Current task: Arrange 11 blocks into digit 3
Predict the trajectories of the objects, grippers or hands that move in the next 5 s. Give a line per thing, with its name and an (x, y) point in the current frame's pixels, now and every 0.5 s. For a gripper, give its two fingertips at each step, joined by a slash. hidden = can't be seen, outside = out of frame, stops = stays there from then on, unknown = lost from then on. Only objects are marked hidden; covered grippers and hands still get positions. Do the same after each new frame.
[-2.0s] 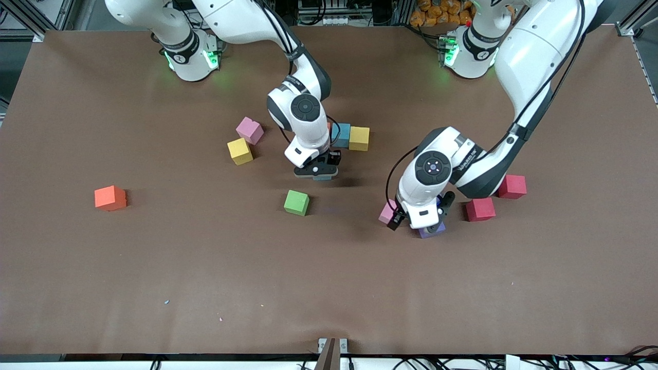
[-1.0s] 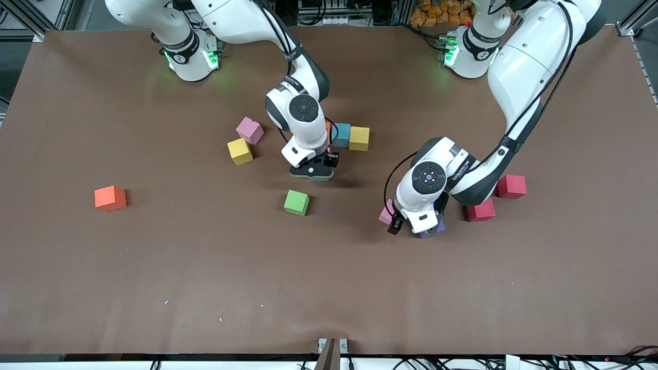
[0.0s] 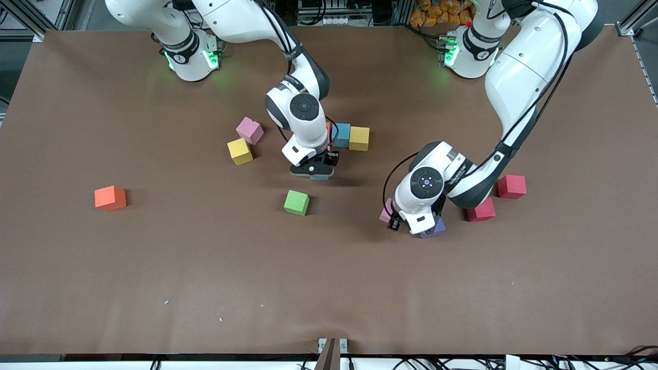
pink block: (391, 214) (391, 214) (391, 214) (391, 214) (377, 209) (357, 193) (351, 186) (345, 179) (340, 172) stops
robot's left gripper: (392, 223)/(399, 204) (393, 223)/(398, 208) (394, 225)/(398, 210) (394, 225)/(397, 210) (383, 219)/(383, 203) (360, 202)/(361, 186) (352, 189)/(352, 174) (343, 180)/(344, 165) stops
robot's right gripper: (312, 168)/(326, 168) (312, 167)/(327, 168) (307, 166)/(331, 166) (305, 162)/(332, 164) (291, 174)/(319, 177) (278, 192)/(306, 198) (278, 206)/(305, 212) (282, 210)/(303, 214) (286, 212)/(301, 215) stops

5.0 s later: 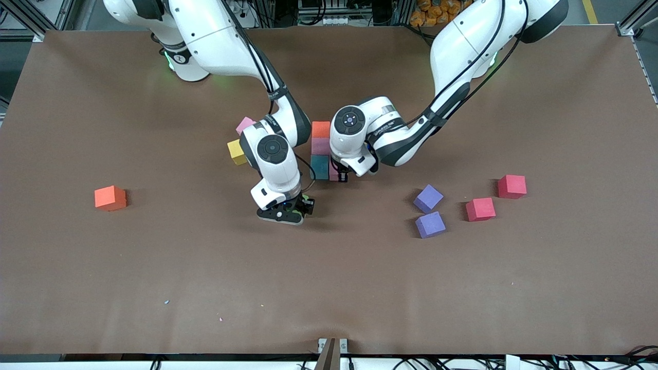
green block: (297, 202) (297, 202) (298, 202) (298, 202) (299, 201) (305, 198) (314, 193) (319, 189) stops
robot's left gripper: (342, 177)/(342, 163) (342, 177)/(342, 163) (341, 177)/(341, 163) (340, 178)/(341, 160) (342, 180)/(342, 155) (371, 197)/(371, 170) (421, 217)/(426, 190) (433, 215)/(445, 191) (422, 207)/(437, 186) stops
robot's right gripper: (287, 214)/(302, 216) (287, 214)/(302, 216) (287, 214)/(303, 216) (287, 214)/(303, 216) (288, 213)/(303, 216) (293, 208)/(309, 210) (302, 201)/(318, 203) (309, 196)/(325, 197) stops

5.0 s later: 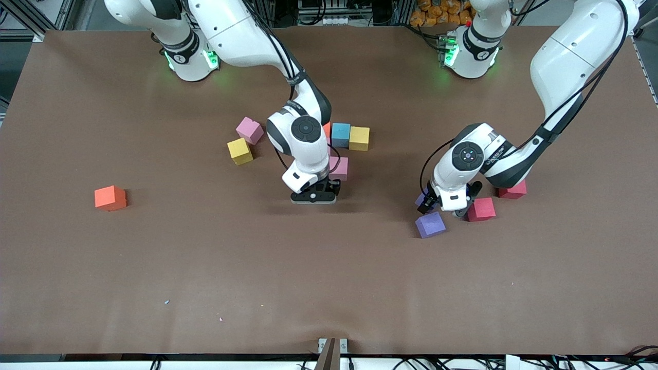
purple block: (428, 199) (428, 199) (428, 199) (425, 199) (415, 198) (405, 194) (396, 186) (387, 181) (371, 172) (366, 172) (362, 171)
robot's left gripper: (423, 208)/(437, 188) (425, 210)/(437, 189) (424, 211)/(435, 190) (423, 210)/(430, 195) (414, 209)/(417, 193) (405, 204)/(406, 188) (399, 198)/(399, 181) (388, 190)/(388, 174) (372, 181)/(372, 165) (368, 182)/(368, 166) (364, 182)/(363, 166)

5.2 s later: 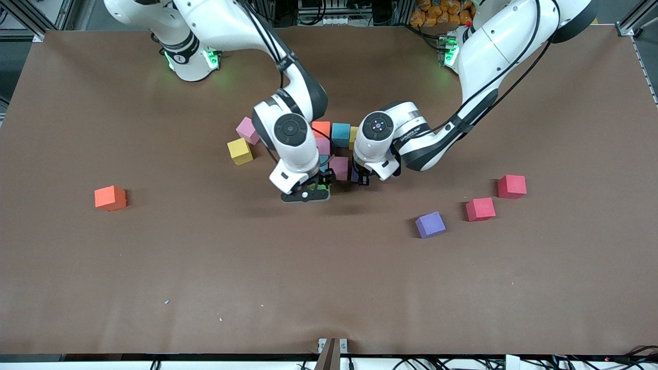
robot's left gripper: (361, 181)/(361, 165) (359, 182)/(359, 167) (358, 182)/(358, 166) (356, 182)/(357, 165) (359, 186)/(358, 162) (359, 181)/(359, 156) (365, 179)/(366, 152) (405, 210)/(404, 181) (433, 231)/(428, 202) (438, 238)/(432, 210) (438, 239)/(430, 212)
robot's right gripper: (296, 189)/(324, 187) (270, 189)/(299, 185) (241, 178)/(270, 173) (233, 169)/(259, 162) (227, 165)/(253, 157) (220, 166)/(245, 158) (222, 166)/(246, 158) (228, 166)/(253, 157) (226, 165)/(249, 152) (226, 164)/(247, 151) (228, 158)/(250, 147)

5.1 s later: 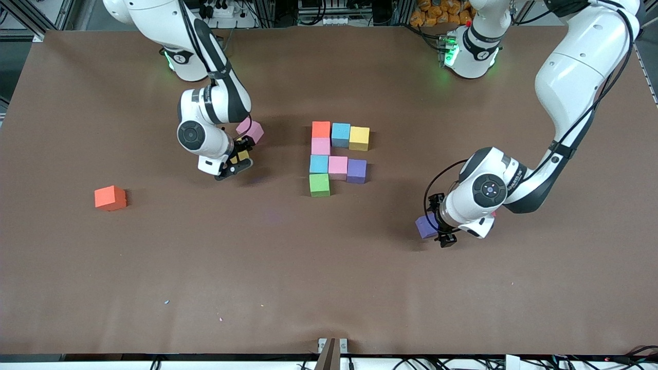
purple block: (431, 225) (431, 225) (431, 225) (431, 225) (431, 225) (431, 225) (430, 227) (428, 230) (425, 231) (422, 233) (416, 232)
yellow block: (240, 151) (247, 164) (255, 176) (271, 189) (301, 201) (313, 210) (316, 210) (319, 209) stops
robot's left gripper: (438, 239)/(430, 212) (435, 238)/(426, 212) (436, 239)/(426, 214) (432, 239)/(423, 213) (434, 239)/(424, 213) (436, 239)/(426, 214) (437, 237)/(430, 221) (433, 240)/(429, 223) (429, 242)/(427, 225) (427, 243)/(425, 226) (422, 244)/(420, 227)
robot's right gripper: (229, 157)/(249, 147) (235, 154)/(248, 147) (246, 171)/(259, 164) (266, 197)/(281, 194) (296, 203)/(311, 203) (306, 211)/(321, 211) (311, 212)/(326, 211) (313, 210)/(329, 210) stops

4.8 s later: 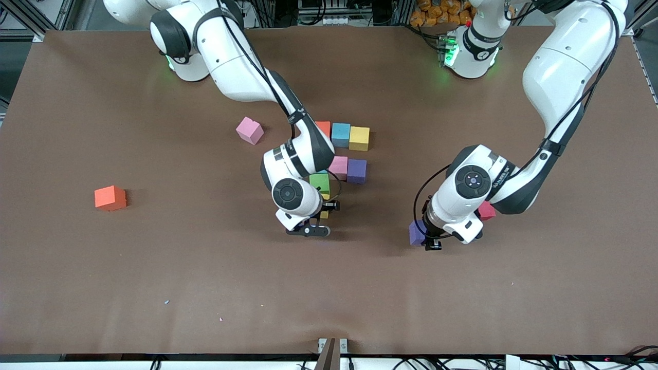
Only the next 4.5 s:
purple block: (421, 233) (410, 231) (400, 228) (398, 227) (396, 226) (393, 225) (394, 226) (393, 226) (392, 225) (388, 223)
robot's left gripper: (425, 244)/(423, 227) (416, 242)/(414, 225) (404, 240)/(404, 223) (402, 239)/(402, 222) (400, 237)/(401, 220) (396, 236)/(397, 219) (397, 238)/(398, 221) (396, 237)/(397, 220) stops

